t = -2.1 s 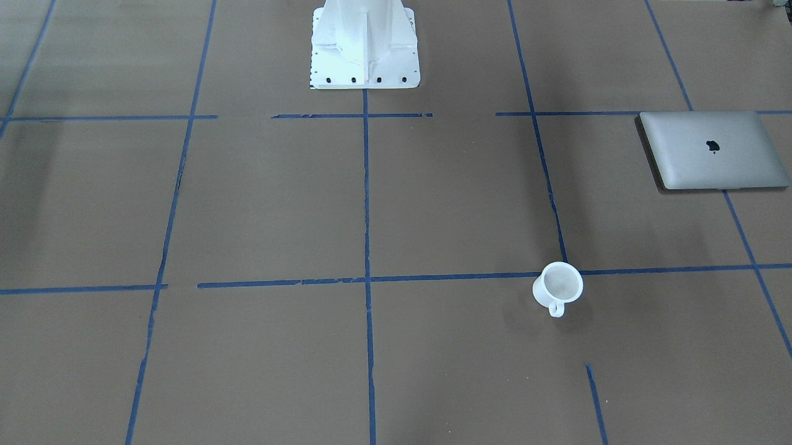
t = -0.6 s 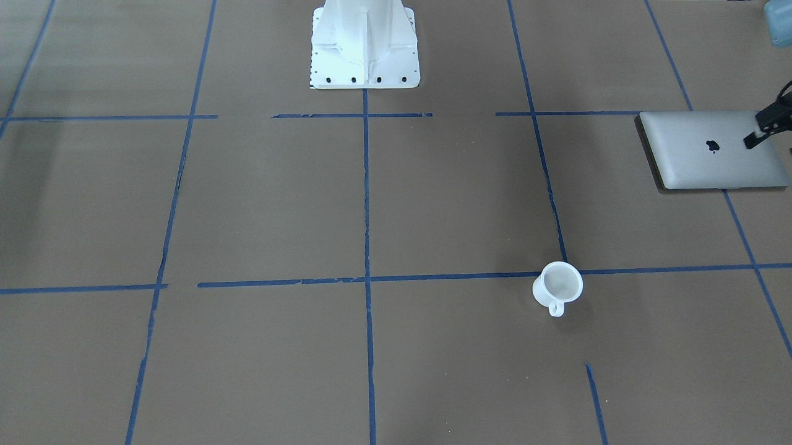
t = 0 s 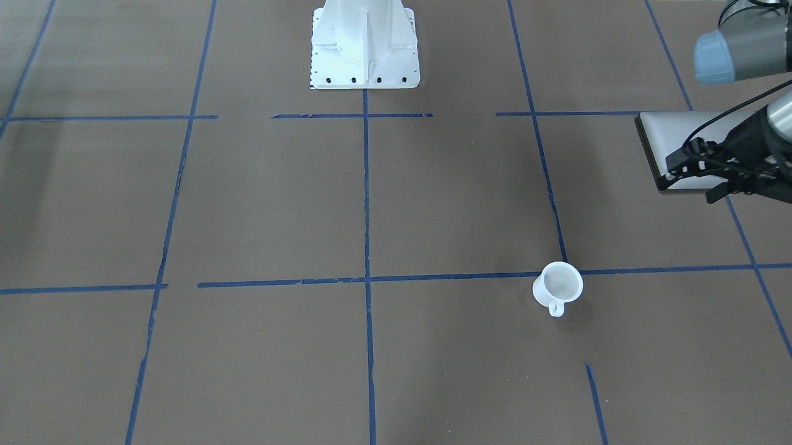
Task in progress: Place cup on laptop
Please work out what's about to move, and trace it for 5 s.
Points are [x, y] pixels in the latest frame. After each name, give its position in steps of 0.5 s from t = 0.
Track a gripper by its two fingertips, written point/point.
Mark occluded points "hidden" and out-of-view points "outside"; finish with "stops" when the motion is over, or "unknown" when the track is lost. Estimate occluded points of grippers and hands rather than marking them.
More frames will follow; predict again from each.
white cup with handle: [558, 287] [558, 287] [558, 287] [558, 287] [574, 280] [591, 274] [644, 224] [709, 160] [737, 130] [731, 131] [726, 132]
robot's left gripper: [665, 229]/[619, 218] [627, 294]/[577, 286] [585, 322]/[539, 317] [569, 320]/[531, 316] [554, 317]/[545, 316] [585, 317]/[577, 317] [659, 251]/[651, 250] [736, 182]/[728, 182] [747, 150]/[741, 150] [744, 148]/[738, 149] [729, 158]/[723, 159]

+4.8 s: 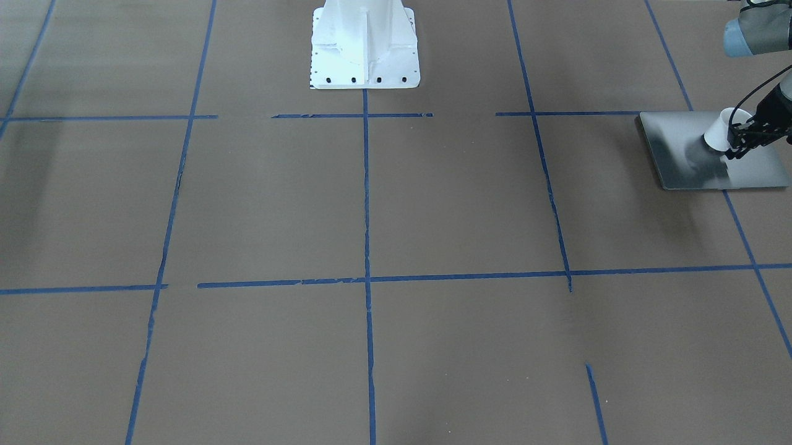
robot's left gripper: [732, 156]/[726, 156] [726, 166]/[720, 166] [734, 166]/[713, 167] [740, 158]/[706, 153] outside/[782, 142] outside stops

